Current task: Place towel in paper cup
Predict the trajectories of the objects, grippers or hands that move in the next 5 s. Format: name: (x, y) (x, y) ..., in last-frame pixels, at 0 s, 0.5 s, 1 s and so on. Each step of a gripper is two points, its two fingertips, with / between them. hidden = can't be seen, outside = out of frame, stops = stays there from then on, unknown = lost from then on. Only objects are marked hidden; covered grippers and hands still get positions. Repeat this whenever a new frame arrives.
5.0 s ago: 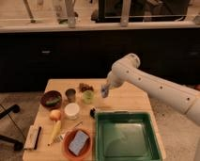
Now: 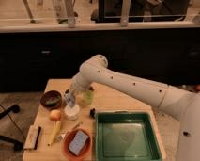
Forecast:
blue towel: (70, 100) (69, 101) (69, 102) (68, 103) (68, 105) (67, 106) (67, 107) (66, 108) (66, 110) (66, 111) (65, 112)
robot's right gripper: (72, 94)/(70, 92) (69, 97)/(67, 95) (67, 99)/(65, 98) (66, 102)/(64, 100) (65, 104)/(62, 102) (64, 105)/(62, 103) (64, 104)/(62, 103) (64, 104)/(62, 103) (65, 105)/(61, 102) (65, 105)/(64, 104) (66, 106)/(65, 105)

